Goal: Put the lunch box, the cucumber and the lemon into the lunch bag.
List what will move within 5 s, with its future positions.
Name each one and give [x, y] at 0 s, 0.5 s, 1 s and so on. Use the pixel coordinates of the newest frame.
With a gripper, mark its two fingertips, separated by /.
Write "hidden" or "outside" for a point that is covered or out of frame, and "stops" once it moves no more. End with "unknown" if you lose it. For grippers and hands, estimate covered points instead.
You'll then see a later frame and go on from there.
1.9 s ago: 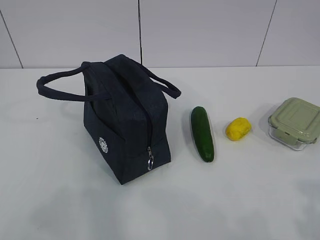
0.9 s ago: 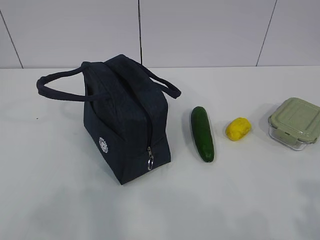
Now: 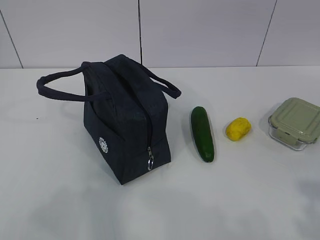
robot's right gripper: outside outside outside outside outside outside outside outside [292, 131]/[312, 155] [293, 113]/[310, 135] outside

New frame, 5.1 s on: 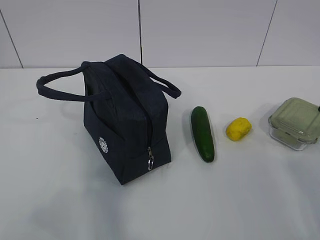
robot's right gripper: [319, 109]/outside outside outside outside outside outside [316, 114]/[319, 133] [312, 113]/[316, 132] [310, 116]/[312, 135] stops

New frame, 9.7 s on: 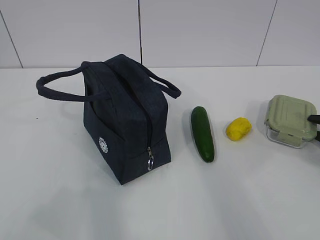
green-lidded lunch box: [291, 121] [288, 120] [284, 118] [283, 118] [283, 118] [283, 118] [280, 117] [278, 116] [277, 116] stops
robot's right gripper: [310, 120]/[311, 132] [310, 120]/[311, 133] [311, 121]/[311, 131] [310, 122]/[311, 133] outside [306, 98]/[310, 114] [299, 100]/[304, 116] [293, 103]/[298, 118] [292, 104]/[297, 119] [286, 107]/[291, 122] [286, 108]/[290, 121]

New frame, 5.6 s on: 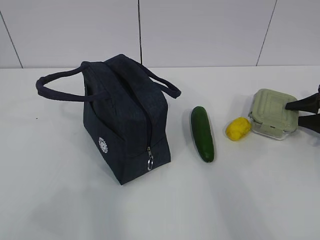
green-lidded lunch box: [274, 114] [273, 114] [273, 114] [273, 113] [273, 113] [276, 109] [278, 96] [277, 83] [273, 70] [273, 59] [263, 55]
robot's left gripper: outside outside outside outside outside outside outside outside outside outside [20, 104]/[40, 87]
robot's right gripper: [287, 109]/[290, 120] [287, 109]/[290, 120] [287, 109]/[290, 120] [287, 109]/[290, 120] [287, 107]/[290, 119] [290, 103]/[293, 115] [294, 92]/[297, 104] [296, 73]/[299, 86] [286, 61]/[289, 74] [287, 48]/[289, 62] [281, 46]/[284, 60]

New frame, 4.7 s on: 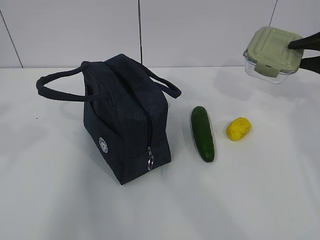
green-lidded lunch box: [274, 55] [258, 54] [256, 53] [241, 54] [225, 55] [208, 57] [186, 45] [167, 45] [159, 61] [155, 82] [154, 95]
navy lunch bag: [125, 118] [125, 118] [125, 118] [127, 118] [130, 118] [132, 118] [134, 119] [132, 114] [128, 113] [125, 117] [122, 119]
robot's left gripper: outside [41, 102]/[61, 84] [99, 95]/[119, 80] [106, 105]/[126, 92] [112, 102]/[129, 90] [123, 99]/[124, 99] [123, 98]/[124, 98] [126, 94]/[127, 94] [134, 78]/[135, 77] [135, 80]/[136, 80] [137, 82]/[137, 82]
robot's right gripper: [287, 46]/[290, 60] [273, 46]/[275, 60] [269, 44]/[271, 58] [261, 45]/[264, 59] [246, 45]/[249, 59] [219, 48]/[223, 62] [204, 37]/[208, 52] [178, 33]/[183, 48] [175, 52]/[182, 64] [161, 78]/[170, 88] [150, 86]/[159, 94]

